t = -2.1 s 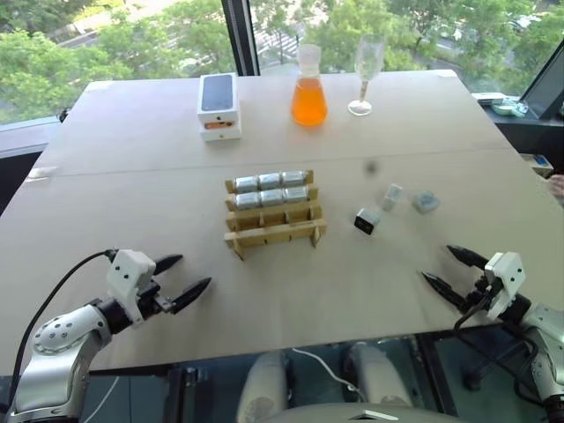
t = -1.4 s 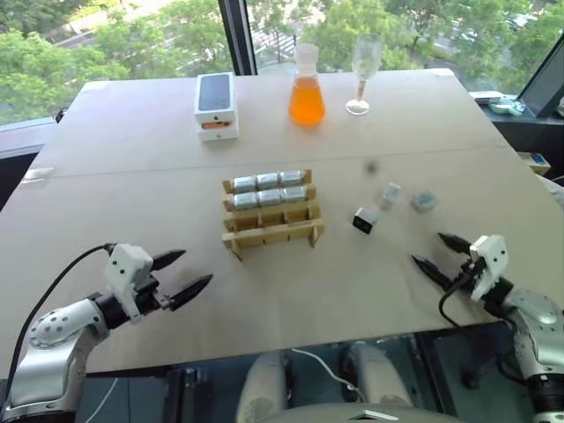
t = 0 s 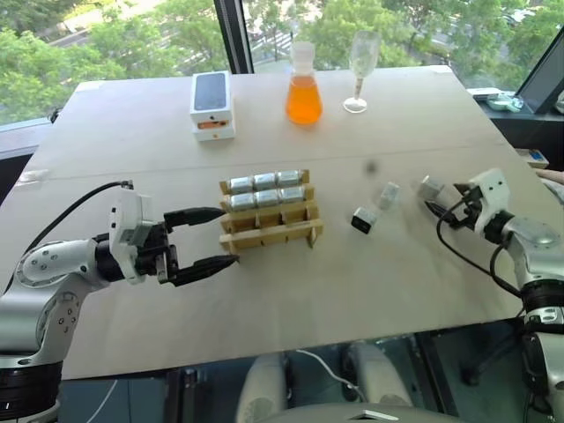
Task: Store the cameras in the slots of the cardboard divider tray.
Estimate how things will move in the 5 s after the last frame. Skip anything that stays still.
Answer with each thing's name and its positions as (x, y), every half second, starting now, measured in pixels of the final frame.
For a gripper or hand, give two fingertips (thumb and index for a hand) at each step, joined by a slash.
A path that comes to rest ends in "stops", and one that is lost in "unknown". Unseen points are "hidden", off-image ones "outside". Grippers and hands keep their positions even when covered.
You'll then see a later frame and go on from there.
small silver camera: (430, 188) (430, 188) (430, 187) (395, 179) (241, 174) (238, 201) (235, 223) (238, 225) (240, 224) (237, 223) (235, 222)
left gripper: (226, 211)/(240, 256) (227, 211)/(240, 256) (227, 210)/(240, 255) (216, 211)/(231, 254) (166, 219)/(185, 257) (163, 225)/(184, 263) (160, 229)/(183, 267) (164, 225)/(186, 263) (181, 218)/(199, 256) (184, 217)/(201, 255) (172, 224)/(192, 262)
right gripper: (424, 201)/(453, 184) (421, 200)/(445, 181) (418, 196)/(437, 179) (390, 182)/(399, 171) (241, 181)/(243, 161) (239, 208)/(240, 190) (237, 234)/(238, 211) (242, 245)/(243, 196) (252, 219)/(253, 169) (244, 233)/(242, 184) (237, 237)/(239, 205)

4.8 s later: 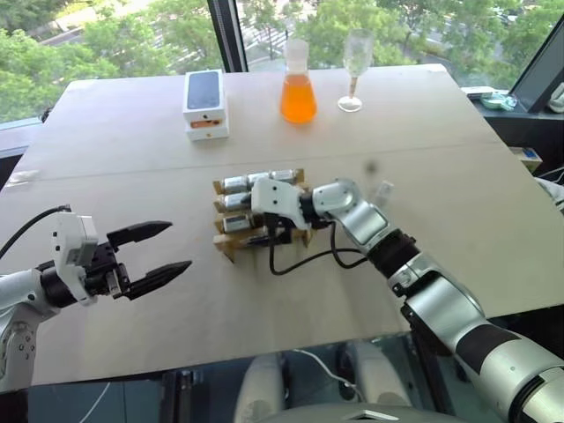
small silver camera with black face: hidden hidden hidden hidden (362, 220) (359, 220) (358, 218) (358, 218) (335, 206) (289, 203) (269, 216)
left gripper: (173, 223)/(192, 262) (170, 225)/(191, 263) (171, 224)/(192, 262) (171, 222)/(192, 260) (181, 220)/(200, 258) (195, 217)/(210, 255) (197, 217)/(211, 255) (196, 221)/(211, 258) (197, 217)/(211, 256) (203, 217)/(213, 260) (205, 226)/(210, 271)
right gripper: (239, 241)/(240, 201) (234, 229)/(237, 211) (235, 229)/(237, 211) (232, 236)/(231, 204) (294, 191)/(303, 153) (359, 187)/(387, 174) (357, 222)/(385, 205) (351, 229)/(369, 213) (332, 213)/(344, 200) (288, 209)/(296, 193) (270, 221)/(273, 204)
human hand: outside outside outside outside (525, 159)/(530, 166) (532, 172)/(537, 177) (532, 176)/(538, 183) stops

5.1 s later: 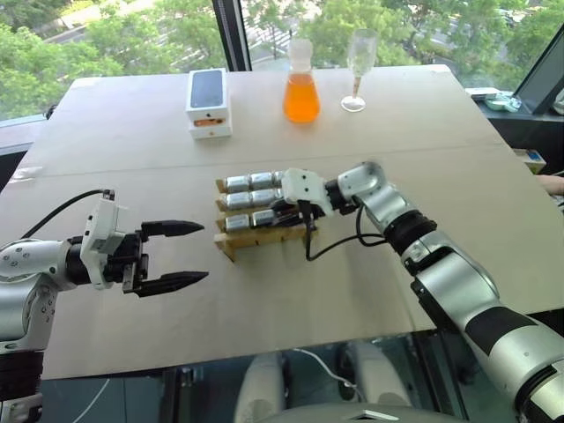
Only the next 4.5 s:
small silver camera: hidden hidden hidden (382, 196) (381, 195) (345, 195) (294, 203) (294, 215) stops
left gripper: (205, 227)/(210, 273) (209, 222)/(214, 268) (214, 217)/(217, 262) (219, 216)/(223, 260) (221, 213)/(223, 257) (218, 209)/(222, 254) (212, 210)/(216, 255) (201, 218)/(209, 263) (199, 214)/(208, 259) (200, 209)/(210, 253)
right gripper: (266, 224)/(269, 206) (300, 210)/(313, 197) (335, 196)/(358, 187) (364, 189)/(399, 182) (371, 194)/(401, 190) (338, 198)/(354, 189) (292, 212)/(299, 194) (295, 224)/(297, 204) (295, 221)/(294, 196) (295, 215)/(291, 174)
human hand: (535, 176)/(540, 184) (534, 176)/(539, 184) (532, 175)/(538, 183) (530, 174)/(537, 182) (531, 172)/(537, 181) (536, 178)/(543, 188) (546, 193)/(553, 201) outside outside outside

